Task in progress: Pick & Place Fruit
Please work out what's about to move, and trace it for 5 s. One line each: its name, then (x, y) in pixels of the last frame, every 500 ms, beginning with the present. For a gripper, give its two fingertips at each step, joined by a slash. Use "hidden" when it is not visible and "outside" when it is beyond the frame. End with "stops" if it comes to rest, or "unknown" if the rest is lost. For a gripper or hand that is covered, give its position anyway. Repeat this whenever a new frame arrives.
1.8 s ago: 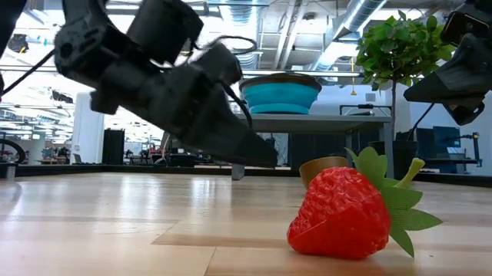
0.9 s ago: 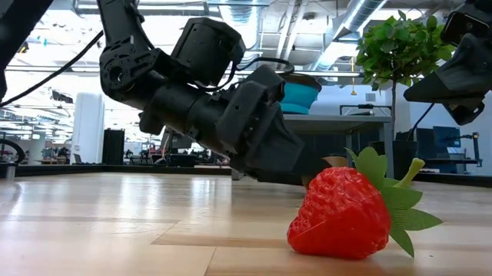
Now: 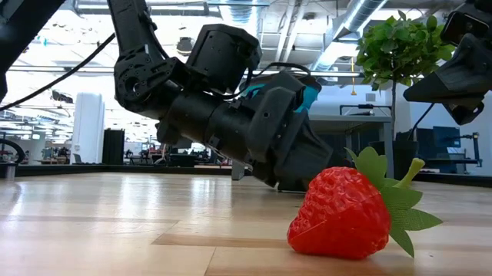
brown kiwi half: hidden (326, 175) (326, 175) (311, 57) (286, 21) (282, 39) hidden hidden hidden hidden hidden
robot's left gripper: (346, 192)/(363, 182) (347, 192)/(360, 185) (347, 191)/(359, 185) (353, 57)/(361, 33) (299, 21)/(306, 7) (282, 42)/(290, 33) (287, 60)/(298, 53) (287, 63)/(300, 54) (301, 36)/(306, 29) (261, 19)/(261, 19) (204, 27)/(204, 26)

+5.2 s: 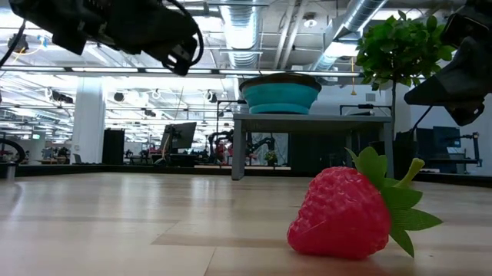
red toy strawberry: (357, 209) (357, 209) (357, 209) (357, 209) (357, 209) (357, 209) (357, 209) (357, 209) (357, 209) (365, 208) (385, 166)
robot's left gripper: (196, 28)/(195, 28) (222, 64)/(199, 45) (229, 60)/(186, 25) (250, 109)/(194, 81) (301, 164)/(223, 145) (353, 176)/(297, 163) (351, 179)/(292, 170) (370, 183)/(330, 182) (400, 221)/(371, 232) (393, 229)/(377, 235) (394, 224)/(381, 229)
robot's right gripper: (405, 101)/(405, 101) (395, 105)/(395, 105) (395, 106)/(395, 106) (396, 107)/(396, 107) (398, 111)/(398, 111) (400, 115)/(400, 115) (401, 116)/(401, 116) stops

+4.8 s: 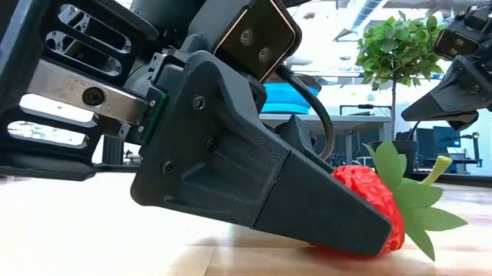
red toy strawberry: (375, 206) (401, 106) hidden hidden hidden (268, 48) hidden hidden hidden hidden hidden
robot's left gripper: (393, 228)/(379, 233) (407, 172)/(401, 157) outside outside (285, 32)/(292, 27) (275, 56)/(282, 52) (275, 59)/(286, 53) (283, 51)/(291, 45) (290, 44)/(296, 38) outside outside
robot's right gripper: (403, 118)/(403, 118) (403, 119)/(403, 119) (405, 120)/(405, 120) (405, 120)/(405, 120) (404, 120)/(404, 120) (404, 120)/(404, 120) (404, 119)/(404, 119) (403, 115)/(403, 115) (403, 115)/(403, 115) (411, 113)/(411, 113) (421, 112)/(421, 112)

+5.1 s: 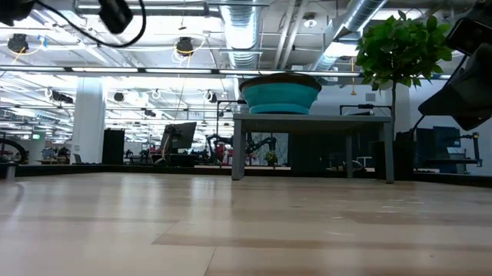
pink toy dragon fruit: hidden hidden hidden hidden hidden hidden hidden (21, 133) (36, 139) (101, 144) (187, 148)
robot's left gripper: outside outside outside outside outside outside outside outside outside (9, 169)/(9, 169) (170, 176)/(170, 176)
robot's right gripper: (421, 112)/(421, 112) (412, 114)/(412, 114) (412, 114)/(412, 114) (406, 120)/(406, 120) (407, 124)/(407, 124) (407, 124)/(407, 124) (407, 123)/(407, 123) (402, 123)/(402, 123) stops

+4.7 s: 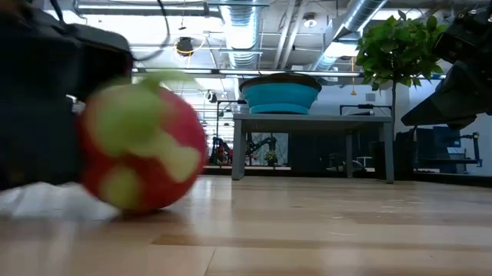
pink toy dragon fruit: (141, 146) (217, 150) (281, 154) (292, 155) (288, 156) (270, 158) (264, 158) stops
robot's left gripper: (78, 172)/(78, 172) (200, 169)/(200, 169) (247, 145)/(247, 145) (258, 143)/(258, 143) (262, 135)/(262, 134) (256, 54)/(256, 54) (259, 55)/(259, 54) (273, 2)/(274, 2) outside (309, 54)/(309, 54) (238, 129)/(238, 129)

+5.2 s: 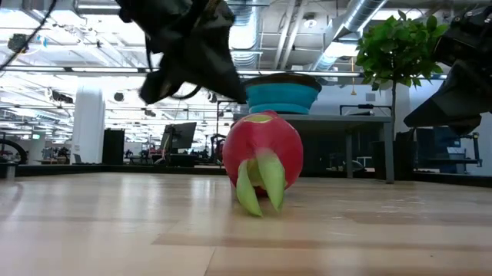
robot's left gripper: (243, 106)/(243, 106) (211, 41)/(211, 41) (160, 31)/(160, 31) (164, 43)/(164, 43) (195, 12)/(195, 12) (234, 20)/(234, 20) outside (357, 6)/(358, 6) (259, 117)/(259, 117) (264, 130)/(265, 130) (244, 143)/(270, 126)
robot's right gripper: (405, 125)/(405, 125) (395, 100)/(395, 100) (386, 73)/(386, 73) (389, 71)/(389, 71) (386, 73)/(386, 73) (371, 80)/(371, 80) (382, 74)/(382, 74) (386, 76)/(386, 76) (392, 92)/(392, 92) (394, 96)/(394, 96) (399, 104)/(399, 104)

